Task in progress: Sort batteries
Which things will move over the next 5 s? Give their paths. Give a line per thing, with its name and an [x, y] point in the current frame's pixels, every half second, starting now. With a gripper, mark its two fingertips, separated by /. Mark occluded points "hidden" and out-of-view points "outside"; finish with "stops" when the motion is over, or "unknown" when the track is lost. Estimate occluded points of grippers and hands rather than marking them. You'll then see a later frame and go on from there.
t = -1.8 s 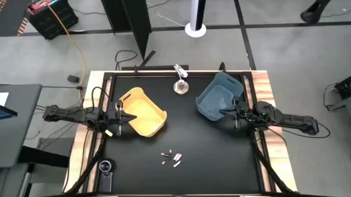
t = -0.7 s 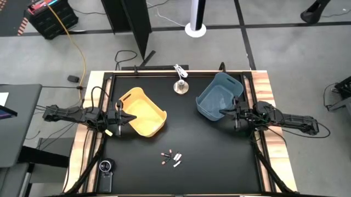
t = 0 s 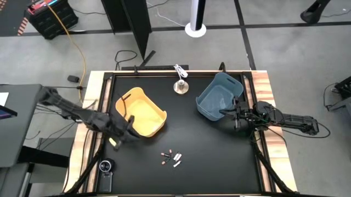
left gripper: [141, 138]/[140, 141] [156, 149]/[154, 156] [166, 156]/[163, 166] [165, 157]/[166, 165] [164, 157]/[168, 164] [164, 157]/[168, 164] [164, 157]/[168, 164] [164, 158]/[168, 164] [165, 159]/[168, 163] [164, 158]/[166, 162] [162, 156]/[164, 159]

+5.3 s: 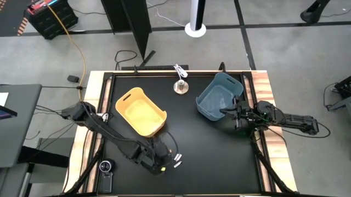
left gripper: [161, 154]/[163, 158] [145, 125]/[148, 128] [141, 115]/[148, 123] [155, 128]/[156, 140] [167, 147]/[163, 157] [167, 150]/[164, 158] [167, 151]/[164, 159] [167, 151]/[164, 159] [166, 153]/[165, 157] [166, 153]/[165, 156] [162, 146]/[162, 149]

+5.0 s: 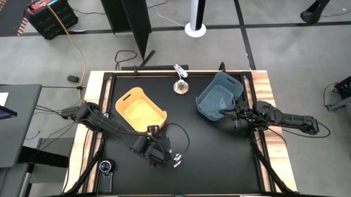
left gripper: [162, 146]/[162, 149] [149, 120]/[151, 124] [144, 114]/[145, 117] [140, 107]/[139, 110] [138, 105]/[138, 109] [139, 104]/[136, 110] [144, 105]/[141, 114] [152, 110]/[149, 120] [161, 127]/[156, 135] [171, 145]/[163, 150] [174, 152]/[167, 156]

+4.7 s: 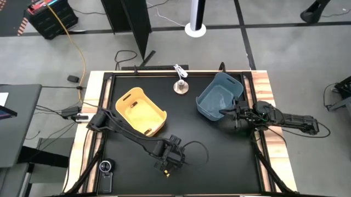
left gripper: [174, 152]/[166, 156] [174, 153]/[167, 156] [174, 154]/[167, 155] [174, 154]/[168, 155] [174, 154]/[169, 155] [173, 154]/[169, 155] [173, 151]/[170, 152] [165, 135]/[162, 136] [149, 114]/[147, 116] [143, 106]/[141, 109] [143, 104]/[142, 107]

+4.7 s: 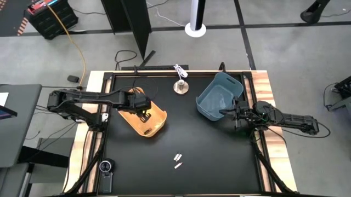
left gripper: [141, 103]/[139, 106] [144, 104]/[144, 108] [147, 105]/[149, 111] [150, 107]/[152, 114] [149, 112]/[151, 118] [148, 116]/[151, 123] stops
right gripper: [219, 111]/[219, 112] [213, 118]/[214, 122] [206, 124]/[209, 132] [198, 134]/[202, 144] [181, 157]/[186, 166] [175, 166]/[180, 174] [177, 164]/[182, 171] stops

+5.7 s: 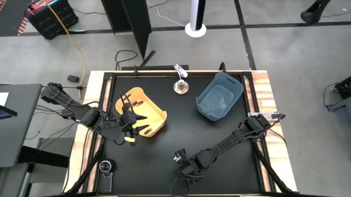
left gripper: [148, 118]/[150, 125] [148, 118]/[150, 125] [148, 118]/[150, 125] [148, 118]/[150, 126] [148, 118]/[150, 126] [149, 119]/[150, 127] [152, 124]/[151, 130] [157, 135]/[157, 138] [160, 140]/[160, 141] stops
right gripper: [178, 164]/[180, 167] [178, 164]/[180, 167] [183, 158]/[185, 161] [196, 131]/[198, 134] [212, 99]/[213, 102] [212, 99]/[216, 102] [204, 109]/[207, 116] [192, 134]/[194, 143] [183, 152]/[188, 160] [179, 156]/[185, 162] [178, 156]/[183, 161]

